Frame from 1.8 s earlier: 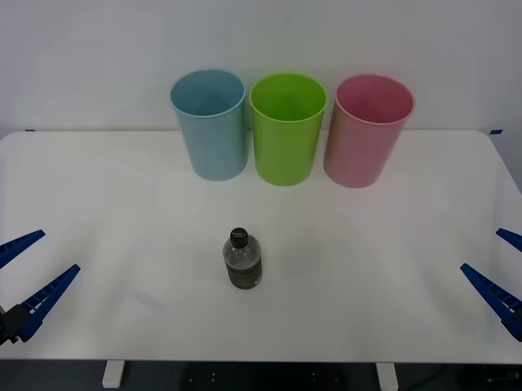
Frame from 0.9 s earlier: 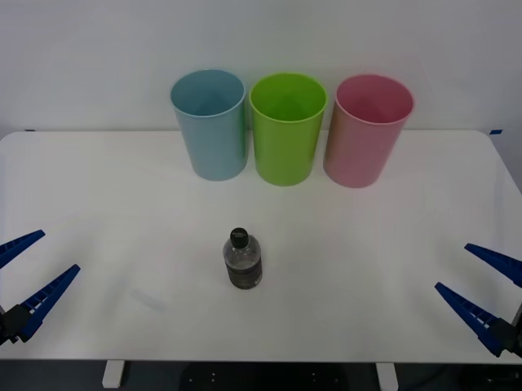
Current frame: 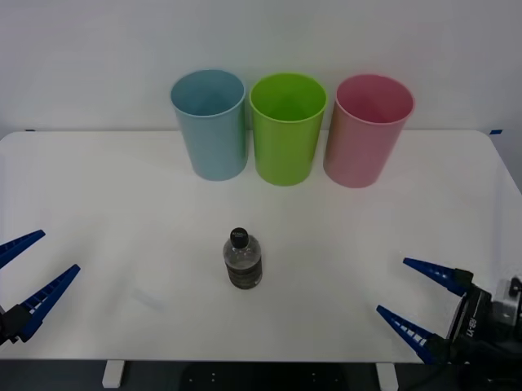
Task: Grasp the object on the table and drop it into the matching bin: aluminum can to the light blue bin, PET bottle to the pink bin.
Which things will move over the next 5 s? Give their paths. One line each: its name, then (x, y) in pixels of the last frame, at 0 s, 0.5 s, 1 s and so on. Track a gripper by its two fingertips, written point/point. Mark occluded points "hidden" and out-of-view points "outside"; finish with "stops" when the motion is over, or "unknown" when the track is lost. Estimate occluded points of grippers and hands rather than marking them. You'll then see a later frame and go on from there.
PET bottle with black cap: (242, 260) (242, 260) (242, 260) (242, 260) (242, 260) (242, 260) (242, 260) (243, 259) (245, 256) (250, 246) (265, 236)
robot's right gripper: (382, 306)/(406, 263) (345, 310)/(370, 264) (307, 306)/(333, 261) (276, 297)/(306, 254) (255, 292)/(286, 250) (238, 281)/(268, 242) (223, 274)/(253, 236) (216, 275)/(247, 237) (227, 260)/(238, 248) (230, 251)/(238, 242) (248, 237)/(256, 229)

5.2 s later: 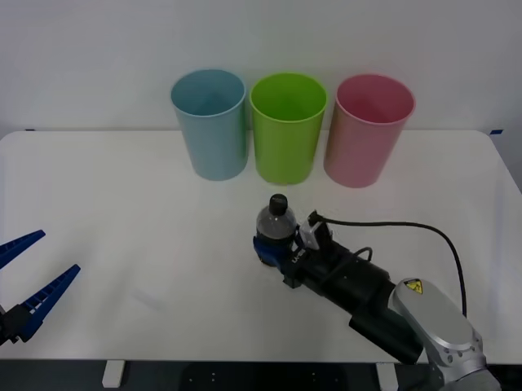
PET bottle with black cap: (275, 231) (310, 206) (353, 171) (386, 125) (403, 78) (410, 53) (415, 42) (411, 39) (398, 58) (379, 108) hidden
robot's right gripper: (258, 232)/(266, 224) (290, 206)/(299, 199) (330, 171)/(339, 165) (357, 127)/(366, 122) (370, 80)/(379, 75) (381, 54)/(391, 49) (389, 43)/(401, 39) (386, 39)/(397, 36) (383, 41)/(397, 36) (366, 46)/(411, 31) (362, 50)/(405, 33)

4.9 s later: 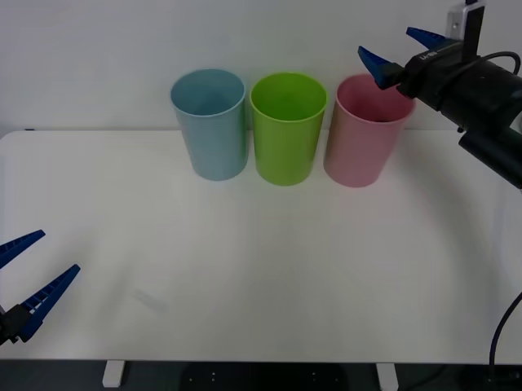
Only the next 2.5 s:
robot's right gripper: (362, 48)/(406, 31) (358, 65)/(400, 45) (363, 98)/(404, 73) (374, 138)/(412, 104) (399, 185)/(435, 145) (424, 226)/(457, 185)

